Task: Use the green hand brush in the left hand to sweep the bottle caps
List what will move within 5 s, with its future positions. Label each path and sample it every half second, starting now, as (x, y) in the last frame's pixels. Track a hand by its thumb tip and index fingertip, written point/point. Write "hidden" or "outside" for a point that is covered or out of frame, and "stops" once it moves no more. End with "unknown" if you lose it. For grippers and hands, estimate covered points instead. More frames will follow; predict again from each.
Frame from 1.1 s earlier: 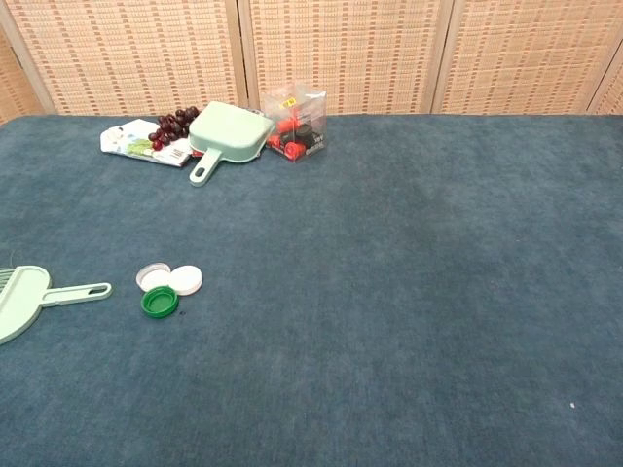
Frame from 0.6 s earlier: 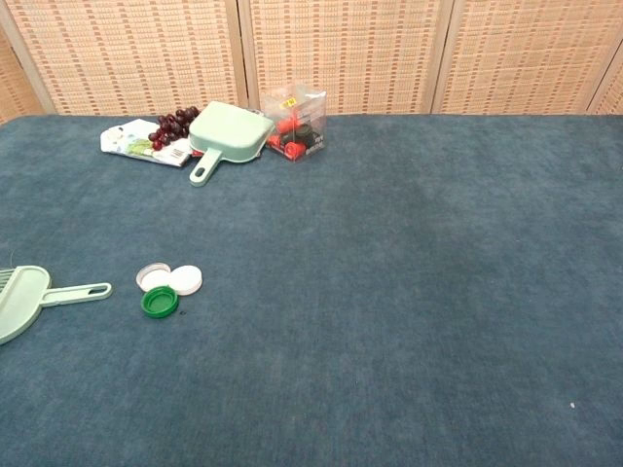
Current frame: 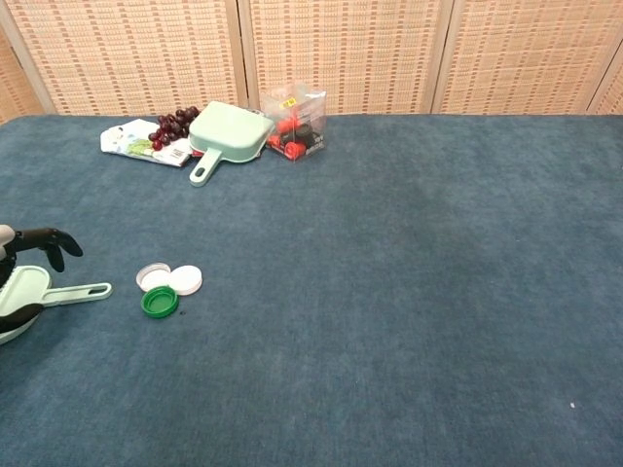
green hand brush: (24, 300) (24, 300) (25, 301) (28, 289) (40, 246) (62, 238) (118, 256) (191, 260) (268, 255) (237, 256) (265, 291)
translucent white bottle cap: (154, 277) (154, 277) (154, 277) (154, 277) (154, 277) (154, 277) (160, 277) (200, 277) (254, 279) (254, 279) hidden
solid white bottle cap: (185, 280) (185, 280) (185, 280) (185, 280) (185, 280) (185, 280) (191, 281) (229, 286) (282, 298) (284, 298) (291, 296)
green bottle cap: (160, 302) (160, 302) (160, 302) (160, 302) (160, 302) (160, 302) (164, 302) (193, 303) (246, 306) (249, 307) (266, 314)
left robot hand: (41, 307)/(81, 254) (58, 314)/(89, 272) (63, 310)/(80, 283) (67, 280)/(76, 258) (62, 214)/(71, 199) (66, 199)/(77, 193) (128, 220)/(135, 214) (205, 226)/(212, 219) (285, 221)/(290, 214) (257, 226)/(261, 215) (293, 266)/(298, 248)

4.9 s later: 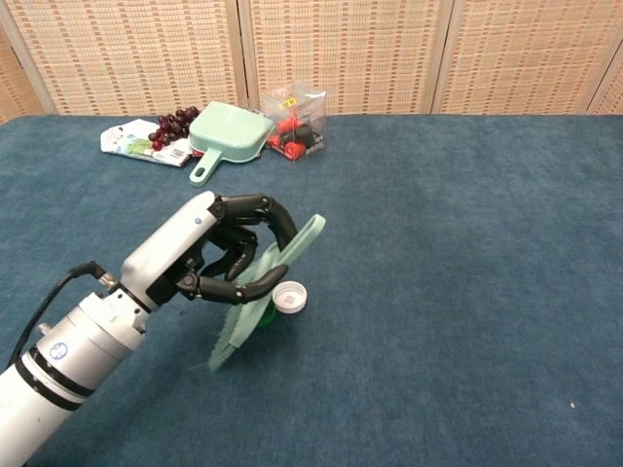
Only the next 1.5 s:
green hand brush: (258, 294) (291, 278) (121, 251) (70, 303)
green bottle cap: (258, 311) (299, 324) stops
left robot hand: (286, 268)/(291, 250) (321, 261)/(327, 238) (157, 247)/(166, 226) (115, 303)/(157, 255)

